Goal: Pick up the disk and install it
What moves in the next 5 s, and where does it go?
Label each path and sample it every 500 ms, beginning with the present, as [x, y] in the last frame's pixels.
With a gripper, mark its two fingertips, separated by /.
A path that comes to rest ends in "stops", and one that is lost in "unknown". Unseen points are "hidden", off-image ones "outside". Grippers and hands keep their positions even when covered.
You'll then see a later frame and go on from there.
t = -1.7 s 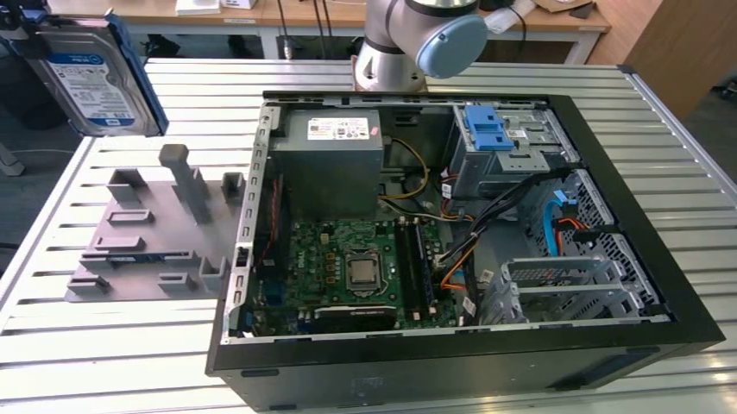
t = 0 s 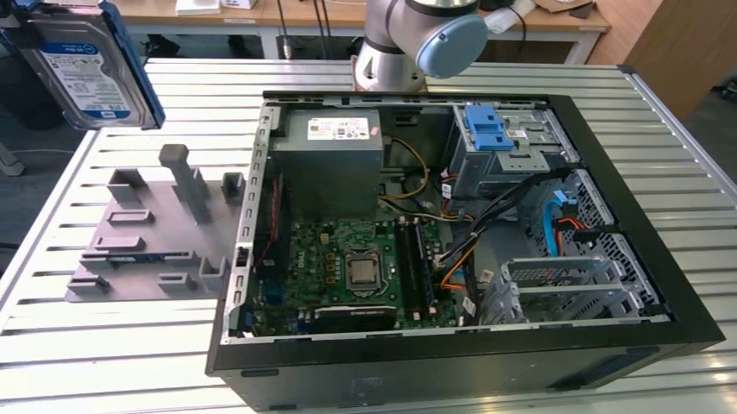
hard disk in blue caddy: [91, 68] [89, 64] [86, 60] [83, 55] [80, 50] [77, 45] [74, 39] [71, 34] [72, 32] stops
gripper: [46, 35]/[34, 49] [44, 31]/[31, 45] [41, 27]/[28, 41] [38, 21]/[24, 34] [33, 14]/[19, 27] [29, 8]/[15, 20] [25, 1]/[10, 14] outside/[6, 7] outside/[2, 1] stops

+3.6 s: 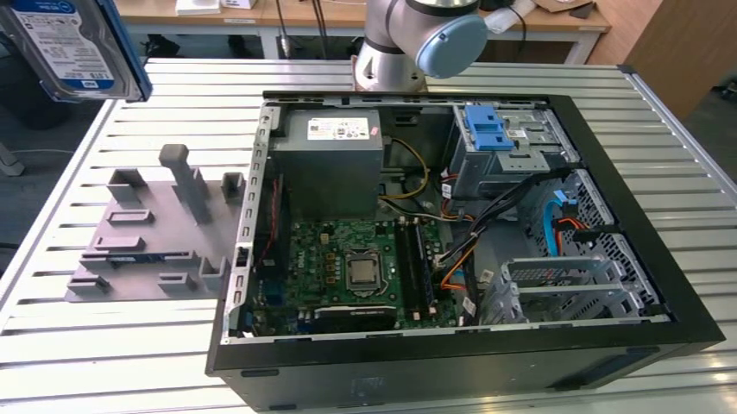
hard disk in blue caddy: [70, 33] [72, 32] [73, 30] [75, 29] [81, 28] [93, 27] [106, 27] [118, 28] [124, 31] [129, 33] [133, 36]
gripper: outside/[5, 6] outside/[1, 0] outside outside outside outside outside outside outside/[66, 0] outside/[67, 3] outside/[70, 6]

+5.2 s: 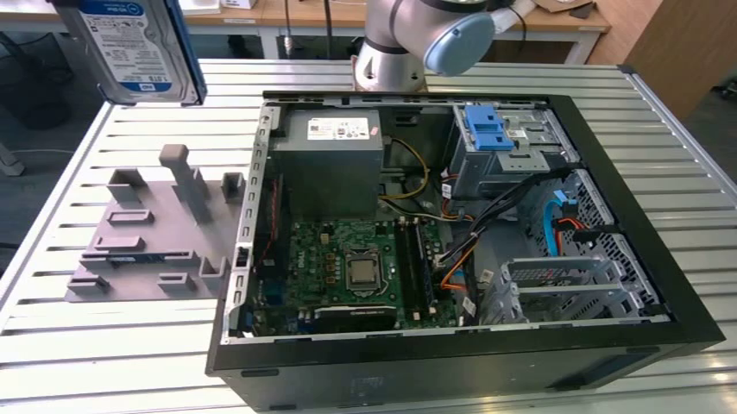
hard disk in blue caddy: [135, 37] [143, 39] [151, 40] [160, 42] [168, 44] [178, 45] [186, 46] [195, 46] [203, 46] [210, 47] [218, 48]
gripper: outside/[72, 7] outside/[78, 10] outside/[86, 12] [109, 1]/[98, 14] [120, 2]/[109, 15] [129, 2]/[119, 16] [138, 3]/[128, 16] [147, 3]/[138, 17] [156, 4]/[147, 17] [165, 4]/[156, 18] [173, 5]/[165, 18]

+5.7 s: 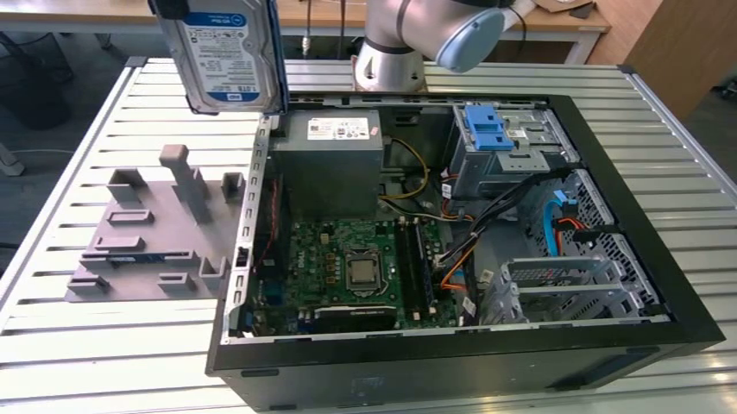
hard disk in blue caddy: [228, 48] [236, 49] [244, 51] [252, 52] [260, 53] [268, 54] [277, 56] [285, 58] [293, 60] [300, 62] [308, 64]
gripper: [184, 5]/[177, 19] [192, 6]/[185, 19] [201, 6]/[194, 20] [210, 8]/[203, 21] [219, 10]/[212, 23] [227, 11]/[221, 25] [236, 13]/[230, 27] [244, 15]/[238, 29] [251, 17]/[247, 31] [259, 18]/[255, 33] [267, 20]/[263, 35]

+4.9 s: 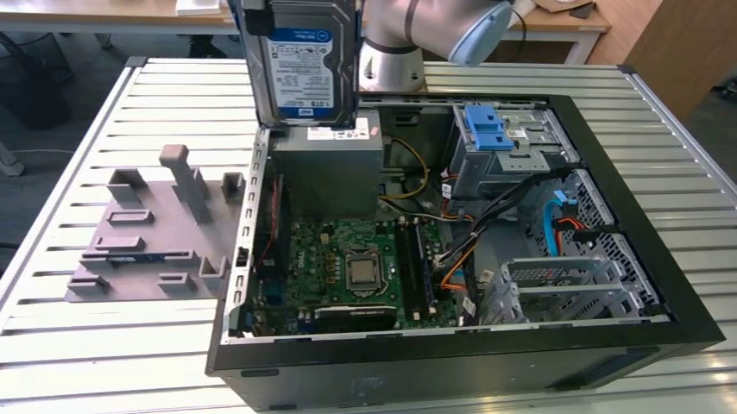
hard disk in blue caddy: [306, 63] [314, 65] [321, 67] [328, 68] [336, 71] [343, 72] [353, 75] [362, 77] [370, 78] [378, 80] [382, 80]
gripper: [266, 20]/[262, 34] [274, 22]/[270, 36] [282, 24]/[278, 38] [289, 26]/[286, 40] [297, 27]/[295, 43] [305, 29]/[303, 45] [316, 32]/[314, 48] [324, 34]/[322, 50] [332, 36]/[331, 52] [340, 38]/[339, 54] [344, 39]/[344, 55]

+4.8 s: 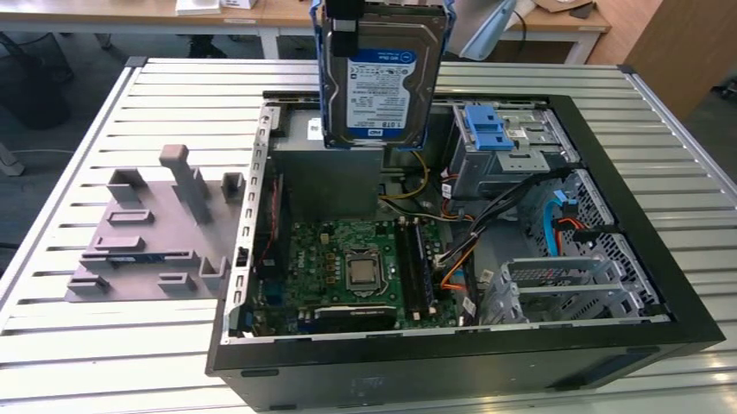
hard disk in blue caddy: [382, 80] [382, 80] [386, 81] [391, 82] [398, 82] [404, 83] [409, 86] [414, 89] [419, 92] [424, 96] [429, 99]
gripper: [344, 39]/[343, 55] [344, 39]/[344, 55] [346, 40]/[346, 56] [352, 41]/[352, 57] [359, 41]/[359, 58] [365, 42]/[366, 58] [372, 43]/[373, 60] [376, 46]/[377, 62] [378, 51]/[380, 68] [381, 55]/[383, 72] [391, 57]/[393, 74]

